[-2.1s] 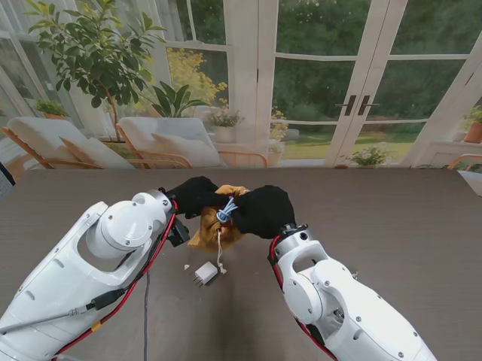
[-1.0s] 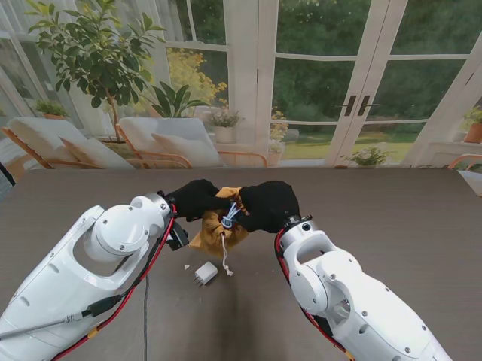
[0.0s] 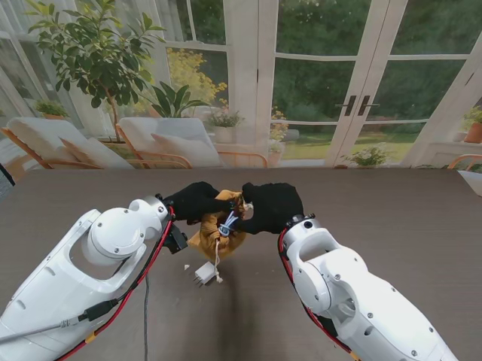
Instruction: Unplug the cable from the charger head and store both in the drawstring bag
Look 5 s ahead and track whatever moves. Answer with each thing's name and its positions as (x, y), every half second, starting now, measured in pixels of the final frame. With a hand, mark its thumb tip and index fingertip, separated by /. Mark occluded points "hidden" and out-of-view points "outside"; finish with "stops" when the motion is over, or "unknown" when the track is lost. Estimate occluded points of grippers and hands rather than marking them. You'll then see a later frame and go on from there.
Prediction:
mustard drawstring bag: (220, 226) (217, 228) (214, 230) (200, 232) (182, 235) (175, 240) stops
coiled light blue cable: (227, 225) (223, 225) (218, 226) (201, 231) (180, 238) hidden hidden hidden hidden hidden hidden
left hand: (233, 205)/(222, 198) (229, 206)/(217, 199) (224, 207)/(213, 200) (207, 209)/(195, 203) (187, 213)/(175, 206) (178, 218)/(166, 211) stops
right hand: (234, 224)/(246, 191) (234, 220)/(247, 192) (234, 216)/(248, 193) (232, 226)/(235, 202) (228, 239)/(218, 212) (215, 259)/(203, 234) (212, 273)/(201, 247) (212, 276)/(200, 254) (211, 278)/(200, 257) stops

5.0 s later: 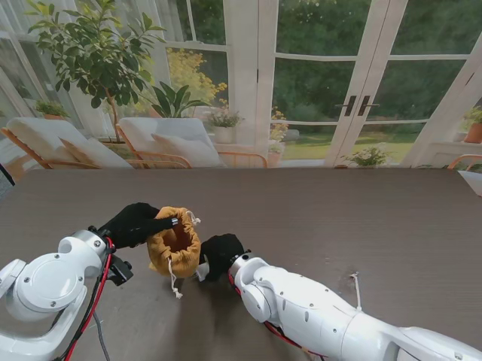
mustard drawstring bag: (174, 242) (175, 243) (176, 241) (179, 240) (188, 238) (198, 237) (201, 236) (204, 237) (206, 238) stops
white charger head: (205, 270) (207, 269) (216, 265) (230, 240) (238, 212) (221, 219) (213, 232) (215, 232) (213, 231) hidden hidden
left hand: (177, 221)/(165, 214) (178, 221)/(166, 214) (179, 219)/(167, 213) (182, 218)/(170, 212) (192, 216)/(181, 210) (203, 214)/(191, 208) (208, 213)/(196, 207) (213, 215)/(200, 208) (215, 216)/(203, 209) stops
right hand: (207, 278)/(200, 261) (208, 278)/(203, 259) (217, 274)/(212, 252) (231, 250)/(229, 228) (239, 224)/(238, 201) (224, 231)/(221, 205) (217, 243)/(210, 216) (218, 241)/(213, 217) (212, 240)/(212, 218) (209, 241)/(211, 220) (207, 240)/(210, 219)

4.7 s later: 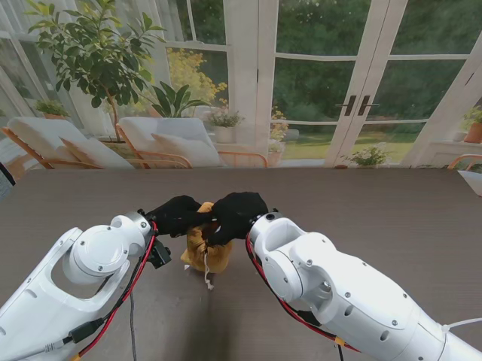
mustard drawstring bag: (207, 239) (207, 240) (206, 245) (205, 246) (204, 247) (203, 248) (202, 250) (203, 250) (204, 250) (204, 253) (204, 254)
left hand: (215, 217)/(204, 210) (215, 217)/(204, 211) (213, 218)/(202, 211) (211, 219)/(201, 212) (209, 221)/(200, 213) (208, 222)/(199, 214) (208, 224)/(199, 215) (209, 224)/(200, 216) (210, 225)/(201, 217) (210, 228)/(201, 220) (210, 230)/(201, 221)
right hand: (208, 241)/(210, 220) (206, 240)/(210, 218) (220, 222)/(233, 202) (227, 226)/(235, 205) (234, 229)/(238, 208) (230, 236)/(235, 210) (226, 242)/(234, 207) (224, 238)/(231, 209) (224, 226)/(228, 213) (230, 221)/(233, 211) (229, 223)/(232, 213)

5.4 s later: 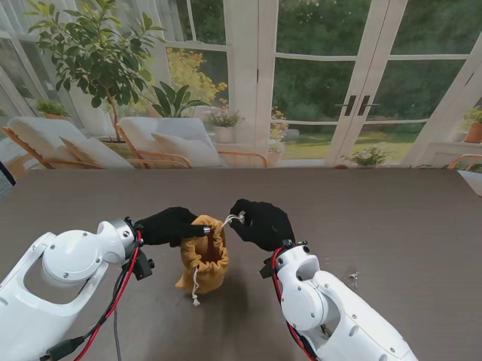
right hand: (231, 223)/(233, 213) (229, 223)/(231, 214) (227, 223)/(229, 216) (227, 221)/(228, 213) (227, 217)/(227, 209) (228, 211)/(228, 203) (228, 205)/(230, 196) (229, 202)/(232, 193) (231, 202)/(234, 193) (232, 203)/(236, 193) (234, 202)/(238, 191)

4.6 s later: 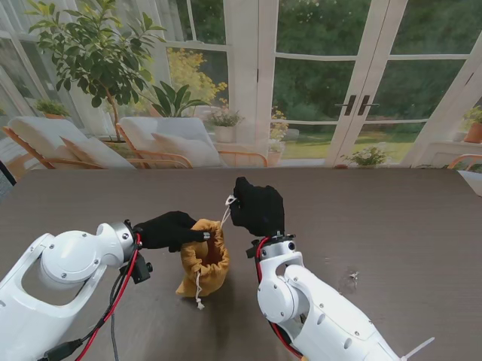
mustard drawstring bag: (204, 259) (205, 257) (211, 254) (218, 250) (218, 249) (219, 249) (220, 250) (222, 251) stops
left hand: (209, 235)/(200, 226) (209, 235)/(200, 226) (206, 231)/(200, 224) (202, 226)/(199, 222) (197, 229)/(190, 226) (203, 260)/(193, 251) (208, 281)/(197, 269) (212, 285)/(203, 272) (217, 284)/(208, 272) (219, 282)/(209, 273) (215, 278)/(211, 270)
right hand: (232, 203)/(236, 193) (234, 202)/(239, 190) (235, 197)/(239, 186) (236, 193)/(239, 182) (236, 193)/(238, 181) (235, 194)/(238, 183) (236, 196)/(239, 184) stops

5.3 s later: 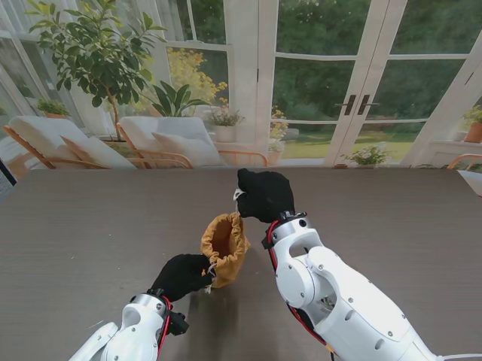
mustard drawstring bag: (224, 250) (224, 251) (224, 252) (224, 253) (225, 256) (226, 264) (217, 264) (218, 265) (217, 262) (215, 257) (219, 258)
left hand: (212, 277)/(209, 268) (208, 275)/(205, 266) (210, 271)/(207, 262) (215, 267)/(212, 259) (216, 262)/(211, 255) (211, 253)/(207, 245) (200, 244)/(197, 237) (198, 238)/(194, 232) (196, 233)/(191, 227) (193, 227)/(188, 221) (194, 229)/(189, 221)

